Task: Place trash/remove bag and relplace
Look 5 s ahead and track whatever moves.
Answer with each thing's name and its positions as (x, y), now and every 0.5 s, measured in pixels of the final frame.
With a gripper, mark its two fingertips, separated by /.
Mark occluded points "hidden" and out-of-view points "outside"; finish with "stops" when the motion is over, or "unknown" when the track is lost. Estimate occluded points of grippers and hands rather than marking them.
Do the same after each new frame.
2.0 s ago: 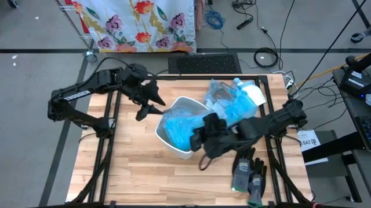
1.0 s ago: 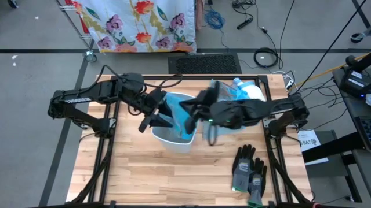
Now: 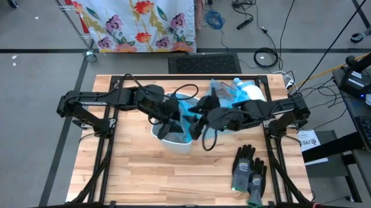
empty blue trash bag: (188, 118) (186, 119) (186, 119) (187, 121) (187, 123) (188, 124) (185, 118) (180, 115) (176, 115) (171, 116) (166, 119)
robot's left gripper: (187, 123)/(186, 131) (188, 123)/(186, 131) (172, 123)/(170, 131) (157, 109)/(158, 117) (160, 103)/(162, 111) (168, 113)/(169, 117) (164, 100)/(164, 100) (157, 78)/(157, 78) (166, 73)/(166, 73) (166, 80)/(166, 83) (159, 82)/(160, 88)
robot's right gripper: (184, 115)/(189, 110) (186, 115)/(187, 115) (201, 118)/(201, 118) (212, 124)/(212, 124) (211, 126)/(211, 126) (211, 126)/(211, 126) (210, 127)/(210, 127) (197, 140)/(197, 140) (175, 145)/(175, 145) (175, 144)/(175, 144) (177, 142)/(179, 139)

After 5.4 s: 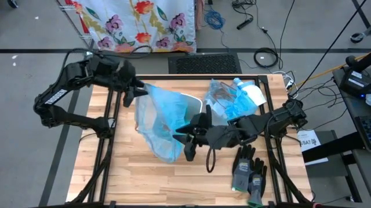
empty blue trash bag: (162, 121) (157, 120) (156, 122) (157, 122) (162, 122) (172, 120) (176, 118) (176, 118) (175, 116) (175, 118) (176, 119)
robot's left gripper: (148, 87)/(148, 93) (136, 84)/(139, 89) (134, 93)/(136, 97) (135, 100)/(138, 104) (148, 99)/(148, 99) (165, 96)/(165, 96) (165, 98)/(165, 98) (158, 100)/(158, 100) (159, 96)/(159, 96) (161, 97)/(161, 97) (166, 94)/(166, 94)
robot's right gripper: (174, 136)/(177, 131) (172, 131)/(174, 127) (172, 130)/(174, 126) (171, 129)/(174, 125) (168, 126)/(170, 123) (169, 113)/(170, 111) (186, 102)/(186, 102) (200, 103)/(200, 103) (203, 103)/(203, 103) (200, 94)/(200, 94) (182, 100)/(182, 100)

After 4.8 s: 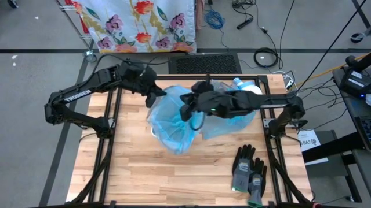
robot's left gripper: (165, 94)/(165, 95) (162, 100)/(162, 100) (162, 98)/(162, 99) (158, 101)/(158, 102) (162, 92)/(162, 93) (159, 98)/(159, 98) (162, 97)/(162, 97) (160, 99)/(161, 100) (160, 101)/(160, 102) (161, 99)/(161, 100) (163, 93)/(163, 94)
robot's right gripper: (181, 96)/(181, 96) (191, 97)/(191, 97) (199, 102)/(199, 102) (199, 105)/(199, 105) (204, 98)/(204, 98) (204, 105)/(204, 105) (205, 108)/(205, 108) (205, 115)/(205, 115) (206, 117)/(206, 117) (210, 101)/(210, 101) (205, 105)/(205, 105)

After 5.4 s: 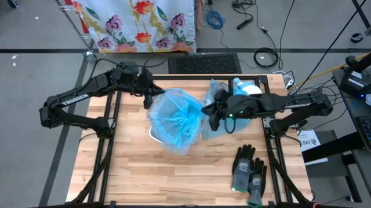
white plastic bin: (175, 125) (175, 125) (175, 126) (174, 126) (174, 129) (174, 131) stops
empty blue trash bag: (177, 119) (176, 117) (176, 116) (176, 114) (175, 120) (175, 125) (176, 128) stops
robot's left gripper: (164, 92)/(164, 92) (164, 91)/(164, 91) (164, 90)/(164, 90) (162, 90)/(162, 90) (163, 102)/(163, 103) (163, 108)/(163, 109) (163, 109)/(163, 111) (158, 105)/(159, 111) (150, 101)/(151, 107) (140, 99)/(141, 105) (141, 112)/(140, 118)
robot's right gripper: (201, 109)/(201, 109) (205, 105)/(205, 105) (205, 108)/(205, 108) (200, 107)/(200, 107) (200, 112)/(200, 112) (201, 120)/(201, 120) (202, 120)/(202, 120) (203, 120)/(203, 120) (209, 118)/(209, 118) (209, 123)/(209, 123) (193, 140)/(193, 140)

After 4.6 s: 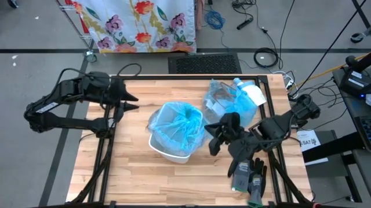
white plastic bin: (176, 133) (177, 133) (178, 133) (179, 133) (179, 133) (181, 132) (190, 127) (194, 124) (195, 123) stops
empty blue trash bag: (177, 128) (179, 129) (180, 130) (181, 131) (181, 131) (183, 130) (192, 124) (197, 121) (198, 120) (198, 120) (200, 119)
robot's left gripper: (140, 101)/(140, 107) (141, 115)/(140, 121) (142, 123)/(140, 130) (143, 129)/(140, 136) (145, 138)/(143, 146) (151, 150)/(149, 158) (170, 152)/(168, 160) (174, 145)/(173, 153) (156, 128)/(154, 137) (169, 124)/(167, 131) (177, 115)/(176, 121)
robot's right gripper: (206, 126)/(206, 126) (191, 144)/(191, 144) (185, 156)/(185, 156) (180, 159)/(180, 159) (180, 160)/(180, 160) (180, 159)/(180, 159) (180, 159)/(180, 159) (185, 154)/(185, 154) (189, 153)/(189, 153) stops

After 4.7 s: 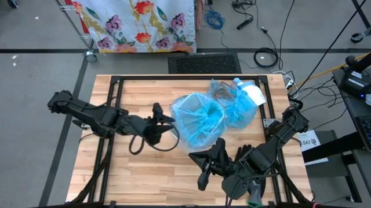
empty blue trash bag: (198, 120) (202, 118) (201, 118) (201, 118) (201, 118) (203, 117) stops
robot's left gripper: (175, 121)/(172, 127) (178, 114)/(177, 116) (170, 113)/(170, 114) (167, 115)/(167, 116) (176, 118)/(174, 122) (183, 111)/(182, 115) (183, 113)/(183, 113) (170, 111)/(170, 111) (155, 120)/(155, 120) (143, 125)/(143, 125) (150, 122)/(150, 122)
robot's right gripper: (190, 154)/(190, 154) (190, 155)/(190, 155) (191, 155)/(191, 155) (191, 155)/(191, 155) (191, 155)/(191, 155) (191, 155)/(191, 155) (192, 154)/(192, 154) (191, 154)/(191, 154) (193, 151)/(193, 151) (200, 160)/(200, 160) (227, 168)/(227, 168)

